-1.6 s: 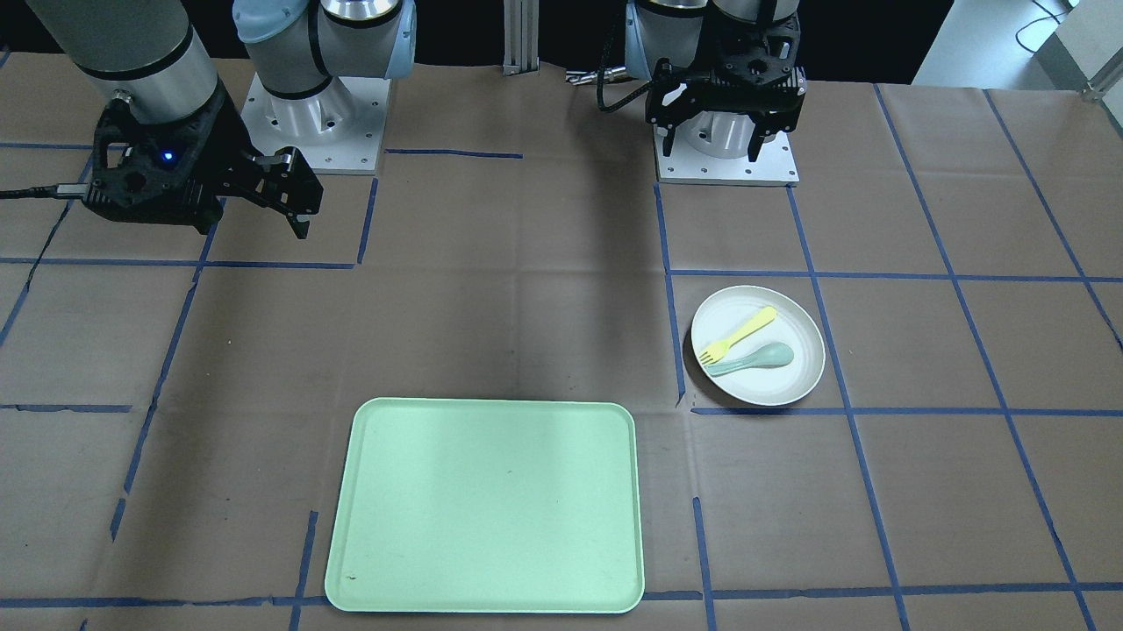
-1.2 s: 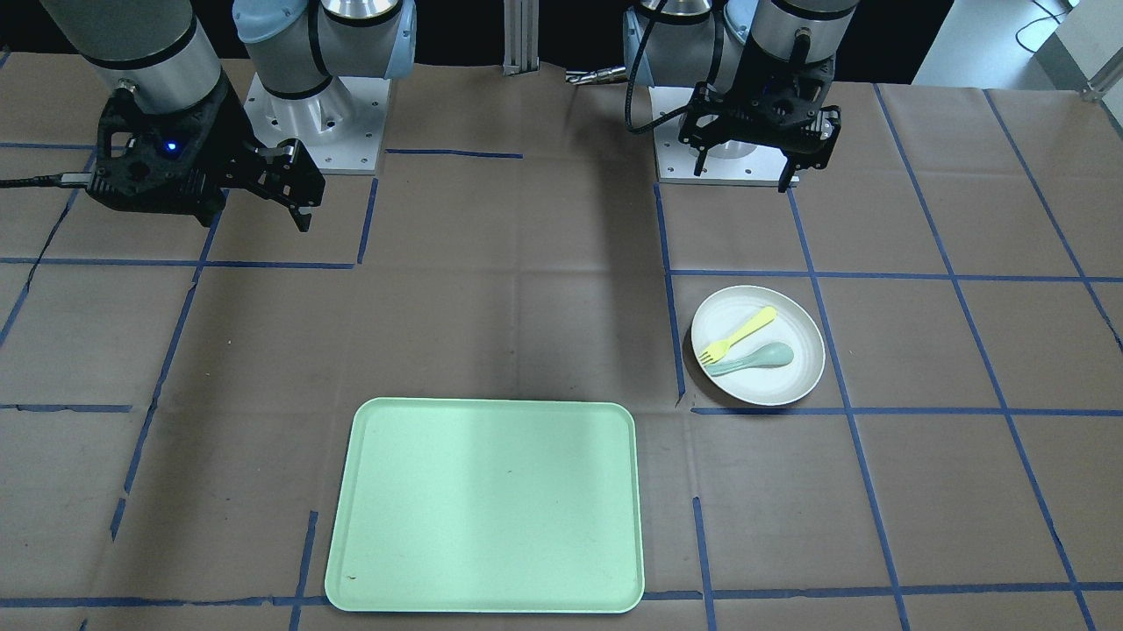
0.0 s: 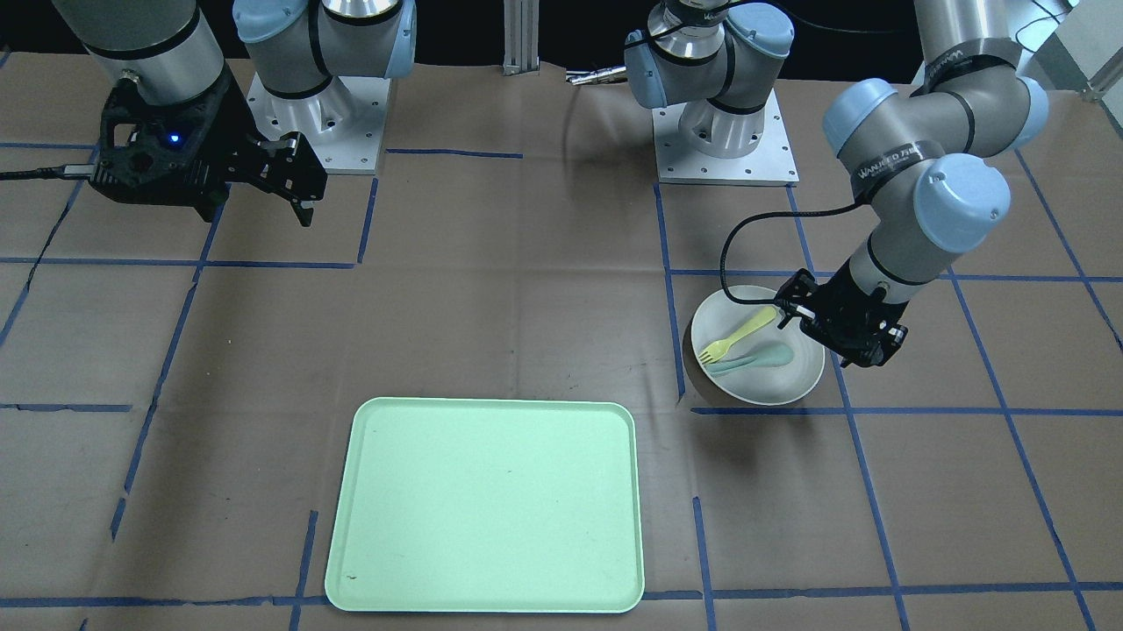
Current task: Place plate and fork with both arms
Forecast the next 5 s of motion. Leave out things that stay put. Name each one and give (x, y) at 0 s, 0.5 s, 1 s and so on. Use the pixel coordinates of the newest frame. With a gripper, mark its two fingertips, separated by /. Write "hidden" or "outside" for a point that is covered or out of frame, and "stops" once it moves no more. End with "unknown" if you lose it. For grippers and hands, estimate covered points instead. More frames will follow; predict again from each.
white round plate: (758, 345) (758, 345) (758, 345) (756, 345) (751, 344) (742, 347) (731, 353) (713, 364) (656, 403) (601, 440) (554, 472)
yellow plastic fork: (739, 335) (739, 335) (739, 335) (736, 335) (731, 335) (722, 341) (708, 349) (688, 362) (631, 406) (577, 448) (533, 482)
grey-green plastic spoon: (753, 359) (753, 359) (753, 359) (751, 359) (748, 359) (741, 363) (732, 369) (716, 379) (662, 419) (610, 456) (565, 486)
robot's left gripper: (838, 359)/(781, 325) (838, 399)/(787, 363) (828, 402)/(789, 373) (818, 397)/(787, 373) (801, 383)/(797, 381) (800, 380)/(798, 379) (795, 375)/(793, 373) (779, 376)/(777, 375) (730, 393)/(728, 393) (665, 435)/(662, 436) (604, 466)/(602, 467)

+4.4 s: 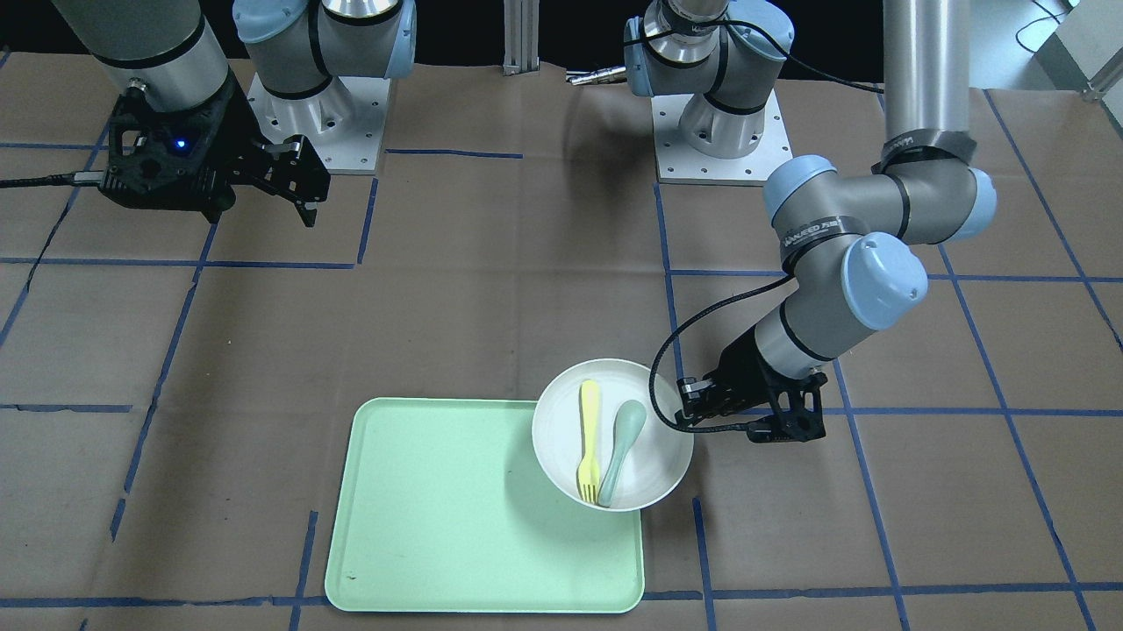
white round plate: (612, 433) (565, 465) (521, 495) (517, 498) stops
yellow plastic fork: (588, 440) (543, 474) (502, 505) (499, 509) stops
grey-green plastic spoon: (621, 449) (575, 479) (533, 507) (530, 510) stops
robot's left gripper: (681, 423)/(679, 423) (614, 466)/(612, 466) (586, 467)/(584, 467) (580, 477)/(578, 478) (582, 474)/(574, 476) (616, 455)/(568, 459) (679, 343)/(610, 343) (718, 218)/(644, 217) (732, 135)/(656, 133) (735, 108)/(657, 104) (738, 103)/(659, 100)
robot's right gripper: (307, 223)/(218, 219) (308, 221)/(219, 218) (308, 221)/(219, 218) (308, 221)/(219, 218) (308, 221)/(219, 218) (308, 221)/(219, 218) (307, 221)/(219, 218) (304, 223)/(214, 220) (298, 243)/(205, 241) (339, 295)/(244, 296) (431, 367)/(343, 368)

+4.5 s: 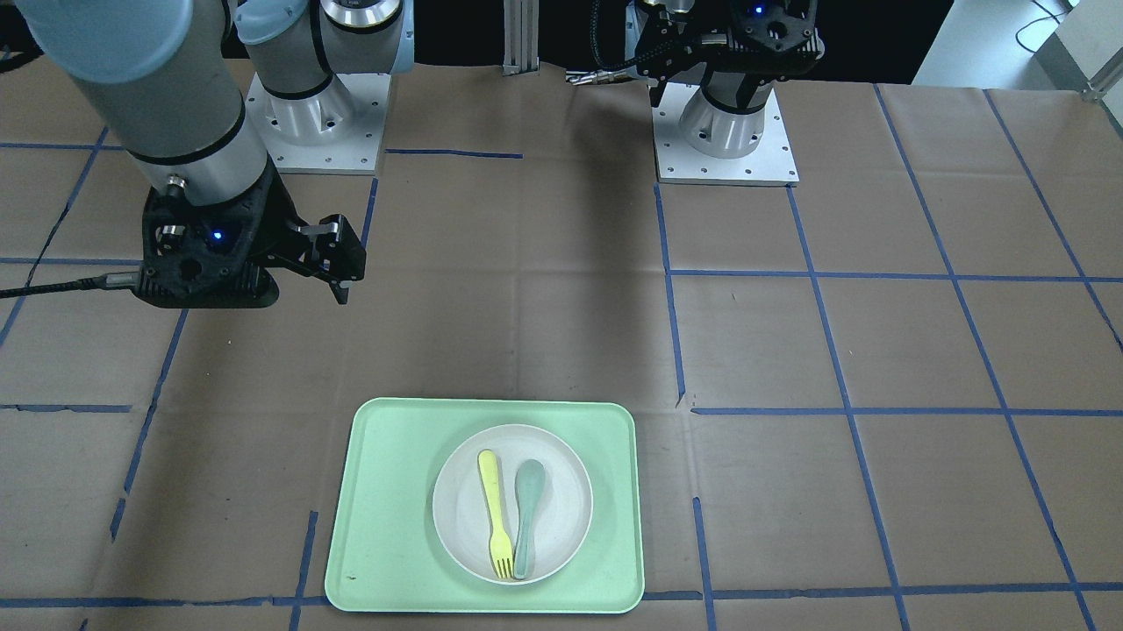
robot's left gripper: (735, 107)/(657, 104) (738, 103)/(660, 100) (745, 115)/(666, 114) (748, 140)/(669, 139) (748, 159)/(668, 154) (751, 161)/(670, 156) (751, 160)/(671, 155) (750, 160)/(670, 155) (750, 156)/(670, 152) stops
robot's right gripper: (341, 298)/(246, 299) (436, 369)/(348, 371) (503, 434)/(420, 438) (519, 485)/(441, 490) (519, 495)/(450, 500) (502, 501)/(465, 504) (502, 501)/(466, 503) (503, 502)/(468, 505) (497, 504)/(474, 505) (494, 505)/(480, 506) (500, 500)/(485, 501)

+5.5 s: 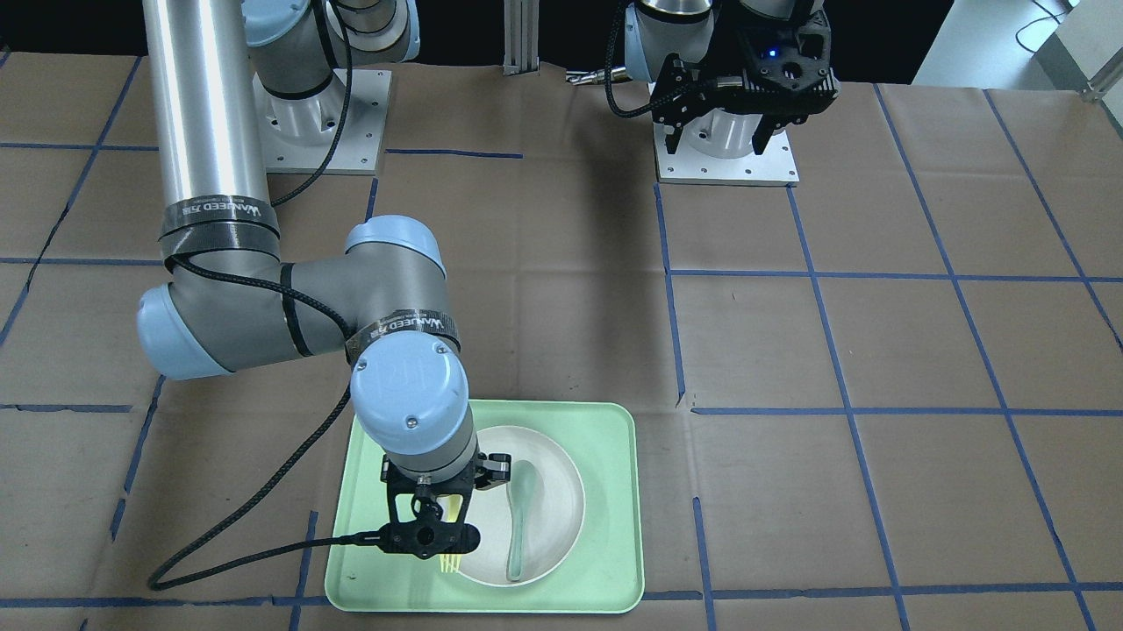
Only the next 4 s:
yellow plastic fork: (451, 507) (401, 505) (371, 505) stops
robot's left gripper: (753, 152)/(674, 151) (775, 164)/(701, 167) (782, 163)/(708, 167) (783, 168)/(710, 173) stops
robot's right gripper: (465, 491)/(450, 490) (392, 495)/(377, 495) (380, 495)/(366, 494) (381, 496)/(361, 495) (388, 493)/(321, 488) (360, 402)/(277, 400) (324, 282)/(237, 278) (317, 216)/(229, 211) (311, 211)/(223, 207)

